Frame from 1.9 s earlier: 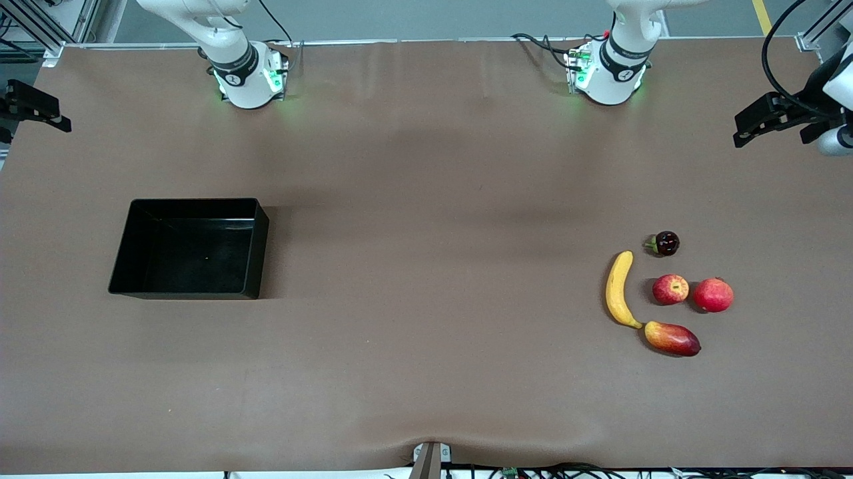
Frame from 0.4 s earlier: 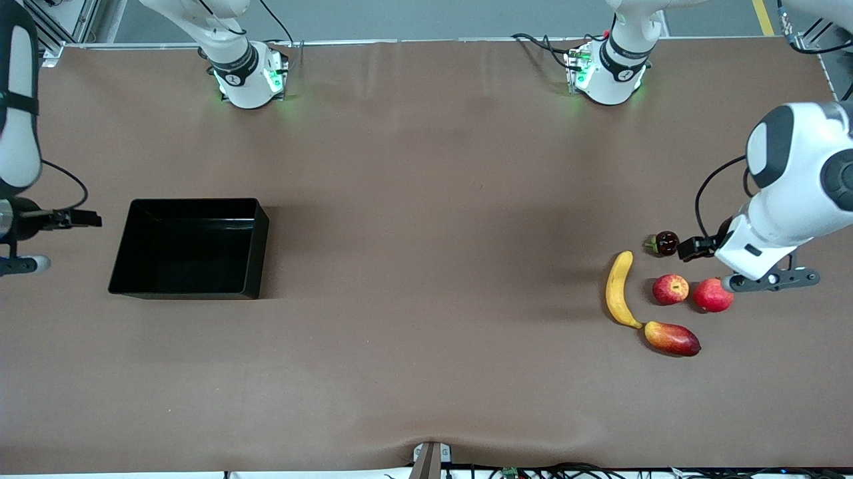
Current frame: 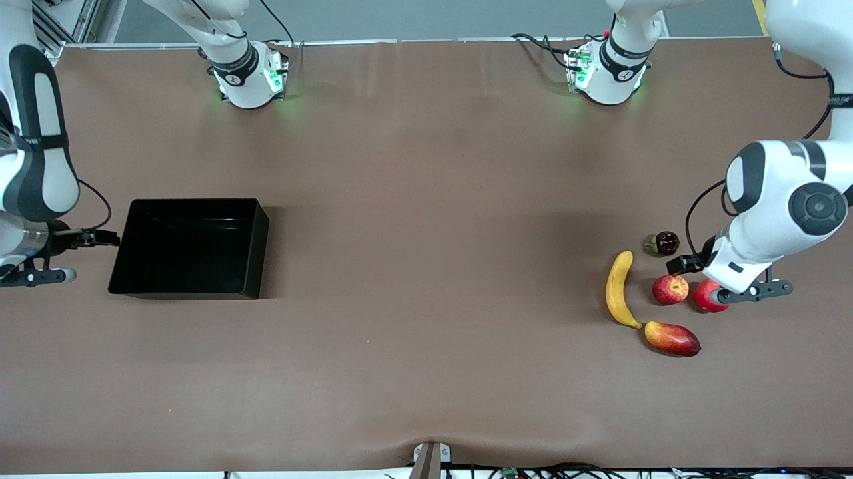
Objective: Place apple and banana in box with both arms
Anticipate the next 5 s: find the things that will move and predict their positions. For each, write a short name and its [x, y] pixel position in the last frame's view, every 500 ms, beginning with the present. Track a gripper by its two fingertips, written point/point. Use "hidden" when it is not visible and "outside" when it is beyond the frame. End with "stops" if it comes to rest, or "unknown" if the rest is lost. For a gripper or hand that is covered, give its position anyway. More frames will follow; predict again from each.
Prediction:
black box: [189, 249] [189, 249] [191, 245] [252, 247] [313, 250] [380, 251] [446, 234] [456, 233] stops
red-yellow apple: [670, 289] [670, 289] [670, 289] [684, 281] [698, 273] [708, 265] [657, 242] [606, 233] [576, 229] [556, 228] [536, 229]
robot's left gripper: [674, 273]/[715, 266] [662, 290]/[699, 283] [655, 291]/[690, 284] [658, 290]/[685, 286] [675, 280]/[704, 275] [694, 264]/[726, 258] [645, 242]/[676, 233] [591, 233]/[620, 221] [562, 230]/[589, 216] [542, 229]/[568, 215] [526, 230]/[550, 216]
robot's right gripper: [74, 245]/[114, 242] [109, 247]/[131, 246] [125, 246]/[127, 246] [124, 243]/[126, 243] [210, 248]/[212, 248] [309, 243]/[311, 243] [380, 228]/[382, 228] [383, 229]/[400, 230] [303, 236]/[343, 242] [177, 215]/[219, 227] [45, 174]/[104, 181]

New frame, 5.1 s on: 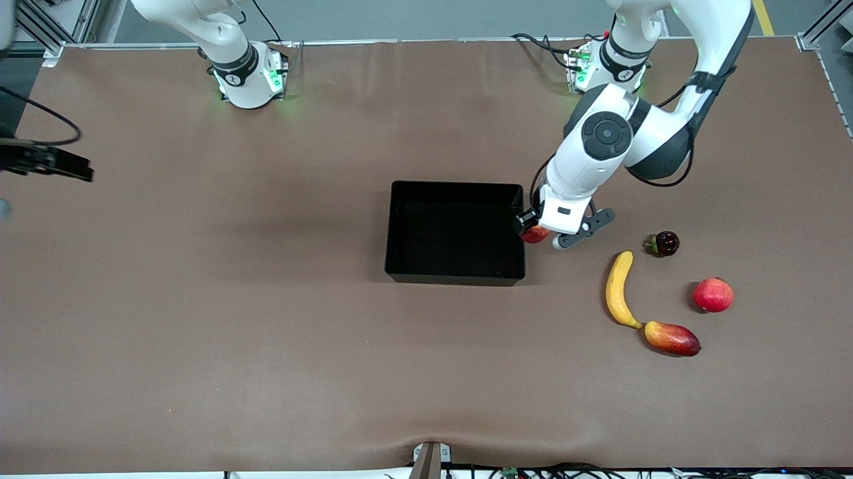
red-yellow apple: [533, 229] [510, 228] [494, 221] [489, 222] stops
robot's left gripper: [522, 231]/[546, 217] [498, 230]/[520, 215] [483, 222]/[504, 208] [478, 224]/[499, 211] [475, 231]/[500, 213] [500, 245]/[530, 219] [582, 266]/[618, 240] [647, 295]/[680, 271] [626, 310]/[656, 291] [608, 295]/[643, 288] [597, 289]/[625, 285]
robot's right gripper: [32, 170]/[92, 177] outside/[46, 134] [2, 138]/[62, 134] [13, 137]/[72, 135] [1, 135]/[61, 135] stops

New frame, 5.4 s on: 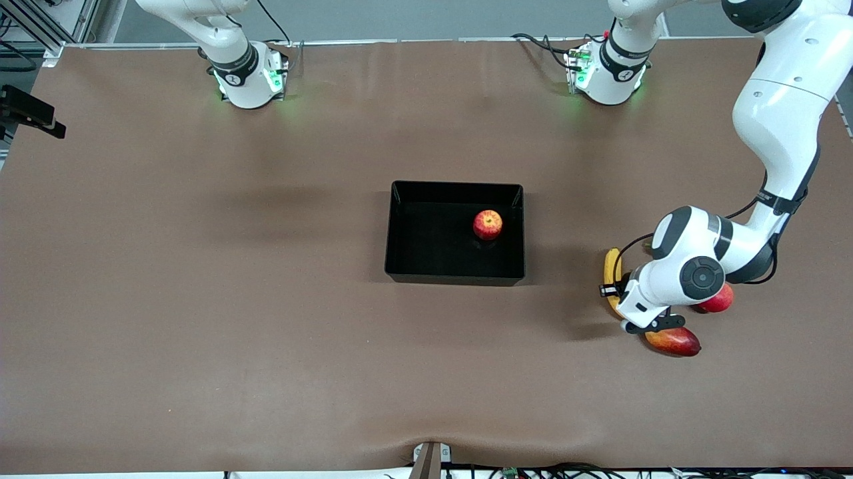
yellow banana: [617, 287] [612, 287] [560, 266] [491, 247] [439, 235] [430, 231] [431, 234] stops
robot's left gripper: [607, 291]/[621, 289] [601, 292]/[616, 290] [542, 267]/[559, 265] [470, 241]/[486, 238] [421, 238]/[435, 235] [416, 234]/[430, 231] [414, 237]/[427, 235] [417, 261]/[449, 254] [567, 279]/[616, 269] [689, 262]/[747, 252] [747, 206]/[812, 202]

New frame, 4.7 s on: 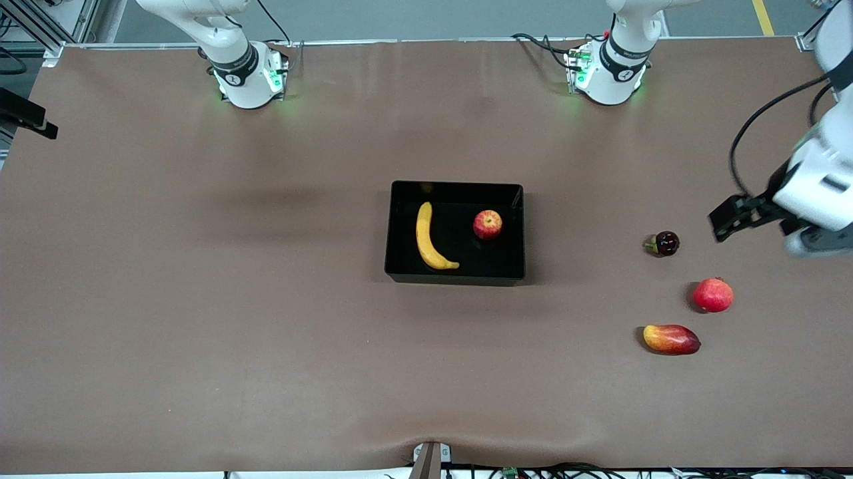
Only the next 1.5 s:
robot's left gripper: [719, 237]/[781, 231] [753, 185]/[816, 182] [755, 159]/[818, 155] [741, 162]/[802, 160]

